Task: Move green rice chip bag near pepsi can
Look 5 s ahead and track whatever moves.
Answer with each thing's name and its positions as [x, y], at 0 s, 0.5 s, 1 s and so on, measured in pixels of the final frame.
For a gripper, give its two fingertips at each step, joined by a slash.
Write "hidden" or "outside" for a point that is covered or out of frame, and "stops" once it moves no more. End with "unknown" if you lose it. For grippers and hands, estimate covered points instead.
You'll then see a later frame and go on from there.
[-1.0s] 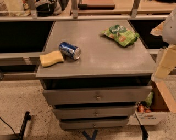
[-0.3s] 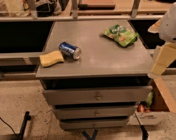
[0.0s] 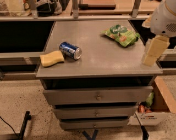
robot gripper: [146, 66]/[146, 52] [135, 53]/[135, 41] [127, 47]/[128, 35] [122, 43]/[124, 33] [117, 40]/[120, 30] [115, 41]/[119, 31] [114, 41]/[119, 31] [115, 42]/[119, 32] [116, 44]/[120, 33] [116, 44]/[120, 35] [116, 44]/[119, 37]

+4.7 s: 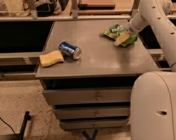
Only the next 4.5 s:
green rice chip bag: [121, 35] [120, 35] [119, 34] [117, 32] [115, 31] [111, 31] [105, 32] [101, 34] [99, 34] [100, 39]
robot gripper: [116, 45]/[120, 36] [116, 44]/[119, 37] [116, 43]/[118, 39] [115, 39]/[117, 36] [114, 37]/[115, 34] [109, 37]/[111, 34] [104, 39]/[106, 36] [99, 41]/[101, 37] [97, 41]/[100, 38] [95, 43]/[99, 35]

